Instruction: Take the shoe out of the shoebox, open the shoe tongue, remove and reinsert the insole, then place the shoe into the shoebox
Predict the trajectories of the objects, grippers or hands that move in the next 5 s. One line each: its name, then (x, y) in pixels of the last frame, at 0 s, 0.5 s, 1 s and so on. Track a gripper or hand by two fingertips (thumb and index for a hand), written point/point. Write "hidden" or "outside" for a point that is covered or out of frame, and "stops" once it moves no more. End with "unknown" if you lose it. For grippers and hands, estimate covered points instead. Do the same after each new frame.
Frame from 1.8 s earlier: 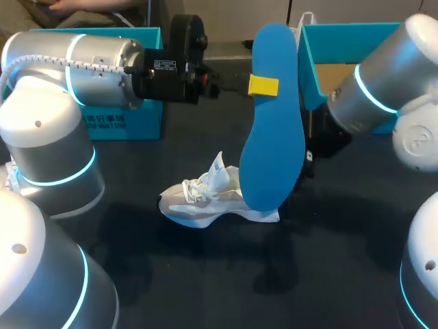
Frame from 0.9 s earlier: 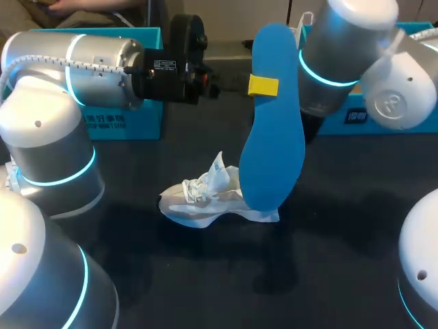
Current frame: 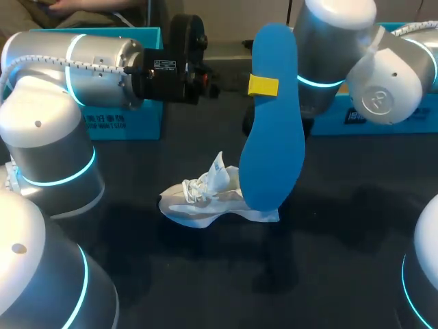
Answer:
white sneaker: (220, 196) (220, 196) (220, 196) (220, 196) (220, 196) (220, 196) (220, 196) (221, 193) (223, 188) (228, 185) (231, 185)
robot's right gripper: (271, 185)/(270, 155) (266, 182)/(266, 152) (253, 180)/(253, 152) (245, 187)/(244, 159) (243, 186)/(243, 158) (239, 188)/(240, 161) (238, 191)/(239, 178) (240, 189)/(240, 186) (242, 182)/(243, 181) (249, 182)/(250, 182) (252, 184)/(253, 184)

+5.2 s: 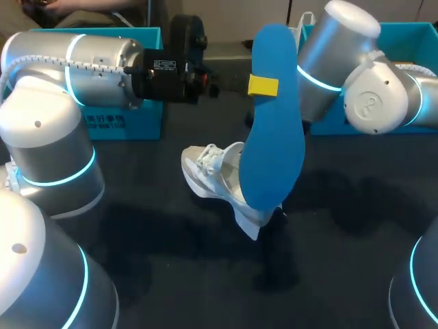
human hand: (45, 7)/(50, 15) (38, 6)/(45, 14) stops
robot's right gripper: (252, 184)/(253, 183) (250, 187)/(251, 187) (248, 186)/(249, 186) (246, 191)/(248, 191) (244, 196)/(245, 197) (233, 192)/(245, 196) (227, 173)/(255, 185) (240, 173)/(266, 186) (239, 166)/(264, 180) (250, 148)/(269, 165) (277, 125)/(282, 148)

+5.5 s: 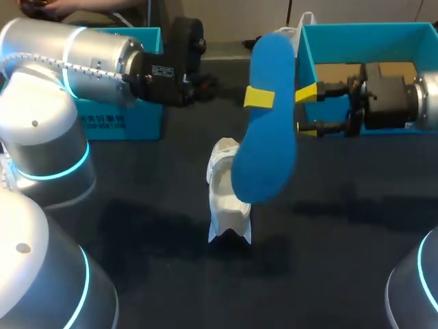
blue and black insole: (268, 122) (250, 110) (244, 100) (246, 90) (241, 95) (239, 110) (243, 122) (255, 126) (263, 120) stops
human hand: (39, 8)/(49, 16) outside (48, 4)/(53, 10) (44, 7)/(50, 13) (42, 8)/(49, 14) (37, 8)/(47, 15) stops
robot's left gripper: (273, 100)/(273, 100) (255, 101)/(254, 102) (247, 96)/(246, 98) (246, 89)/(246, 92) (242, 98)/(241, 100) (238, 119)/(238, 120) (245, 134)/(244, 135) (260, 140)/(260, 141) (269, 136)/(269, 137) (258, 131)/(253, 146) (233, 122)/(222, 150)
robot's right gripper: (296, 100)/(298, 126) (296, 93)/(299, 121) (296, 93)/(299, 122) (296, 94)/(299, 122) (296, 94)/(299, 122) (290, 93)/(292, 121) (273, 95)/(276, 124) (264, 102)/(265, 116) (263, 109)/(263, 111) (265, 110)/(265, 111) (265, 113)/(265, 114)

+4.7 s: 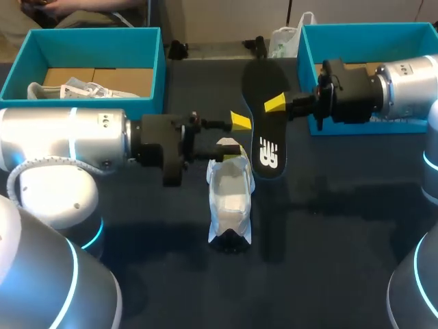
blue and black insole: (266, 119) (265, 123) (261, 132) (257, 134) (253, 137) (250, 138) (248, 139) (245, 139) (245, 138) (248, 136) (252, 132)
robot's left gripper: (249, 126)/(241, 150) (225, 118)/(212, 148) (224, 103)/(202, 137) (235, 102)/(207, 136) (242, 100)/(205, 127) (249, 84)/(208, 105) (253, 95)/(208, 106) (262, 91)/(216, 100) (270, 80)/(224, 92) (257, 67)/(215, 87) (235, 67)/(200, 93)
robot's right gripper: (265, 111)/(265, 112) (263, 117)/(264, 118) (259, 125)/(259, 126) (256, 128)/(256, 130) (252, 131)/(252, 133) (249, 131)/(249, 132) (246, 133)/(246, 134) (242, 131)/(242, 133) (242, 131)/(242, 132) (247, 129)/(247, 130) (250, 124)/(251, 125)

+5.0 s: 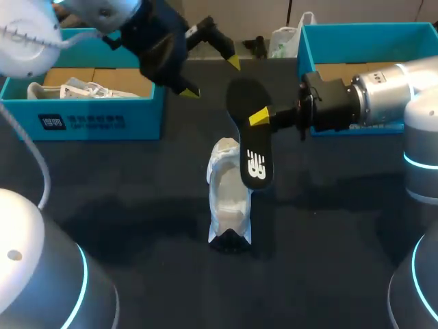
blue and black insole: (252, 132) (258, 128) (261, 127) (264, 126) (257, 131) (247, 134) (244, 134) (243, 134) (239, 136) (231, 138) (218, 138)
robot's left gripper: (235, 67)/(200, 93) (226, 67)/(202, 98) (214, 74)/(204, 108) (212, 79)/(209, 114) (213, 92)/(213, 126) (232, 95)/(232, 122) (247, 104)/(247, 116) (251, 114)/(251, 116) (248, 113)/(248, 116) (240, 120)/(240, 123) (231, 126)/(231, 129)
robot's right gripper: (250, 124)/(251, 125) (257, 120)/(257, 122) (261, 120)/(261, 121) (263, 119)/(263, 120) (255, 123)/(255, 124) (245, 125)/(245, 127) (242, 126)/(242, 127) (241, 125)/(242, 127) (246, 122)/(247, 137) (275, 118)/(278, 140) (277, 130)/(284, 133)

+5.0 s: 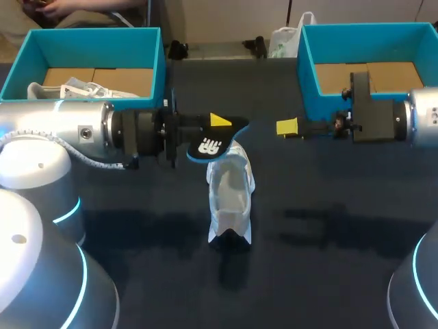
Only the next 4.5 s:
blue and black insole: (218, 138) (213, 133) (212, 133) (205, 132) (202, 140) (203, 151) (206, 165) (211, 178) (214, 183) (214, 184)
robot's left gripper: (231, 126)/(231, 129) (227, 126)/(227, 129) (227, 126)/(227, 129) (221, 131)/(221, 134) (216, 140)/(216, 143) (217, 151)/(217, 154) (218, 164)/(218, 167) (224, 179)/(224, 181) (224, 184)/(224, 187) (222, 185)/(223, 188)
robot's right gripper: (277, 130)/(284, 133) (276, 131)/(279, 126) (275, 132)/(279, 126) (280, 151)/(287, 126) (282, 175)/(285, 136) (277, 179)/(278, 140) (275, 185)/(273, 144) (274, 194)/(269, 155) (268, 201)/(262, 163) (257, 202)/(254, 166)

